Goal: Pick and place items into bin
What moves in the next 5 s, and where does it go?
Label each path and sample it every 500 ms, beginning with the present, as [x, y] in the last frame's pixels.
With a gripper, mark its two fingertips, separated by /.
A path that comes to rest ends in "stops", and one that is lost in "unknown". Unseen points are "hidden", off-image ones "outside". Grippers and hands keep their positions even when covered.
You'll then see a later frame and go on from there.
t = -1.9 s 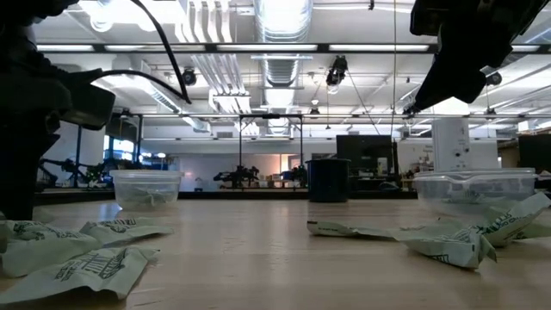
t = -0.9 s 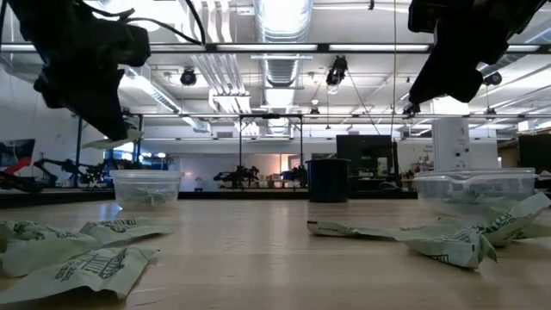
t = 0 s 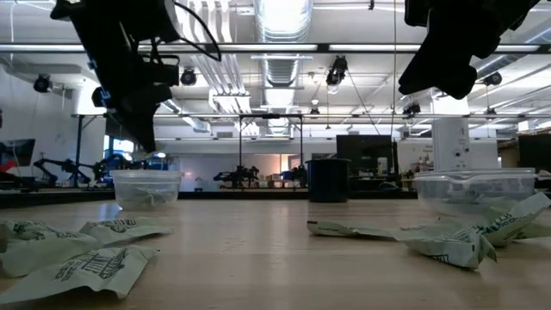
pale green paper packet: [146, 152] [145, 169] [145, 186] [145, 193] stops
pale green paper packet: [353, 230] [353, 230] [353, 230] [353, 230] [353, 230] [353, 230] [353, 226] [356, 221] [352, 183] [383, 110] [424, 70]
robot's left gripper: [150, 146]/[150, 146] [149, 149]/[150, 149] [152, 148]/[156, 149] [157, 145]/[162, 144] [175, 127]/[180, 123] [184, 89]/[188, 80] [184, 6]/outside outside [105, 14]/outside [103, 113]/[81, 96] [94, 195]/[92, 182]
robot's right gripper: [401, 87]/[401, 92] [401, 86]/[401, 91] [401, 87]/[401, 91] [402, 55]/[400, 62] [372, 83]/[367, 96] [349, 176]/[343, 189] [342, 218]/[339, 220] [345, 236]/[342, 231] [338, 193]/[338, 193] [348, 104]/[348, 104] [421, 65]/[421, 66]

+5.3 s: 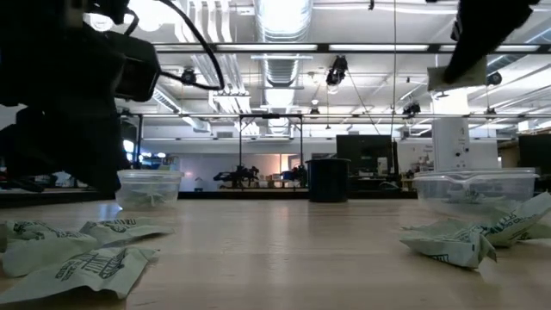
pale green paper packet: [457, 75] [475, 108] [477, 154] [476, 194] stops
pale green paper packet: [124, 231] [124, 231] [124, 231] [124, 231] [124, 231] [124, 231] [124, 231] [123, 231] [120, 230] [132, 202] [158, 130]
robot's left gripper: [114, 182]/[120, 164] [128, 157]/[138, 144] [142, 152]/[153, 139] [156, 140]/[168, 122] [152, 150]/[167, 136] [133, 186]/[166, 167] [118, 208]/[154, 196] [117, 234]/[155, 224] [115, 236]/[131, 234] [136, 221]/[137, 221] [185, 112]/[185, 112]
robot's right gripper: [446, 82]/[446, 82] [473, 115]/[473, 115] [464, 145]/[464, 145] [460, 139]/[458, 140] [456, 111]/[450, 114] [472, 106]/[463, 112] [495, 83]/[478, 94] [492, 78]/[476, 89] [517, 44]/[496, 61] [542, 78]/[520, 94] outside/[530, 139]

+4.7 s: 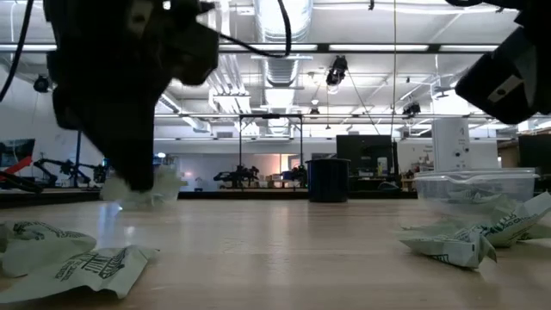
pale green paper packet: [142, 183] [168, 95] [165, 64] [150, 104] [150, 155] [155, 191] stops
pale green paper packet: [514, 220] [514, 220] [514, 220] [514, 220] [514, 220] [514, 220] [504, 219] [487, 214] [477, 180] [470, 129] [471, 96]
robot's left gripper: [147, 186]/[147, 185] [197, 70]/[197, 70] [162, 60]/[162, 60] [155, 101]/[155, 101] [148, 135]/[149, 135] [157, 123]/[167, 120] [175, 83]/[185, 75] [178, 82]/[189, 72] [172, 76]/[179, 62] [153, 20]/outside [94, 97]/[57, 69]
robot's right gripper: outside/[539, 108] [548, 132]/[523, 144] [525, 151]/[487, 156] outside/[472, 165] outside/[483, 167] outside/[481, 179] outside/[492, 208] [508, 217]/[470, 206] [478, 171]/[478, 171] [457, 90]/[457, 90] [474, 81]/[474, 81]

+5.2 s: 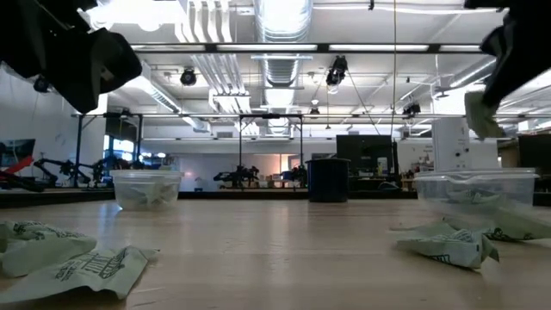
pale green paper packet: [483, 115] [487, 144] [489, 186] stops
pale green paper packet: [47, 246] [47, 246] [47, 246] [47, 246] [47, 246] [57, 225] [84, 178] [109, 149] [135, 120] [151, 121] [155, 143]
robot's left gripper: [91, 104]/[47, 73] [86, 127]/[46, 97] [67, 120]/[5, 84] [83, 187]/[14, 178] [71, 229]/outside [60, 237]/[27, 243] [82, 174]/[80, 174] [158, 67]/[157, 67] [142, 100]/[142, 101] [146, 108]/[146, 109] [152, 134]/[153, 135]
robot's right gripper: [484, 103]/[484, 103] [487, 131]/[487, 131] [477, 135]/[476, 135] [472, 118]/[468, 119] [452, 57]/[445, 62] [457, 51]/[450, 57] [498, 29]/[488, 39] outside/[540, 33] outside outside outside/[534, 183]

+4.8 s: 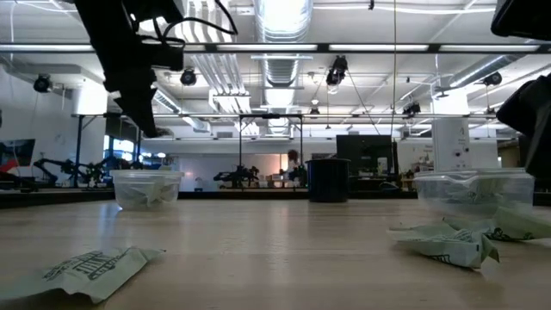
pale green paper packet: [157, 133] [153, 157] [149, 181] [148, 190] stops
pale green paper packet: [510, 225] [510, 225] [510, 225] [510, 225] [501, 223] [489, 178] [478, 105] [474, 59] [478, 50] [486, 80] [491, 129]
robot's left gripper: [151, 132]/[151, 133] [152, 133]/[152, 136] [174, 88]/[176, 83] [188, 58]/[187, 48] [191, 51]/[190, 40] [155, 35]/[139, 12] [126, 95]/[86, 64] [150, 97]/[94, 85] [154, 187]/[90, 194] [130, 216]/[60, 226] [152, 219]/[72, 231]
robot's right gripper: outside/[538, 173] [540, 170]/[509, 180] [526, 200]/[493, 201] [525, 206]/[490, 204] [513, 239]/[493, 235] [501, 227]/[500, 227] [486, 131]/[486, 131] [467, 46]/[467, 46] [484, 46]/[484, 46] [493, 81]/[493, 81] [499, 123]/[499, 123]

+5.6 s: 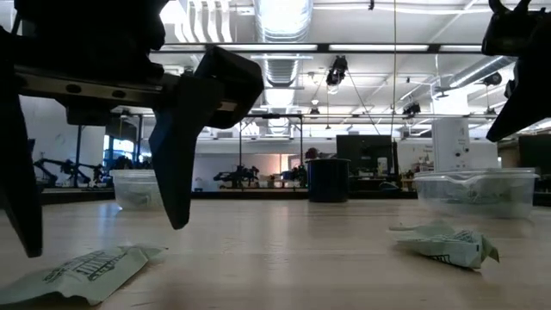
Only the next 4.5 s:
pale green paper packet: [80, 275] [80, 275] [67, 270] [95, 244] [236, 102] [188, 103] [148, 137] [147, 157] [147, 177] [146, 184]
robot's left gripper: [179, 215]/[62, 236] [167, 238]/[46, 265] [144, 255]/[48, 274] [133, 254]/[126, 256] [223, 122]/[223, 122] [186, 104]/[186, 104] [144, 139]/[144, 140] [134, 157]/[133, 159] [146, 141]/[145, 145] [164, 95]/[166, 94]
robot's right gripper: [491, 137]/[490, 139] [478, 93]/[472, 104] [470, 52]/[464, 66] [489, 42]/[483, 55] [503, 34]/[492, 48] [481, 88]/[473, 96] [464, 116]/[453, 126] [466, 148]/[441, 164] [456, 193]/[429, 204] [455, 220]/[436, 225]

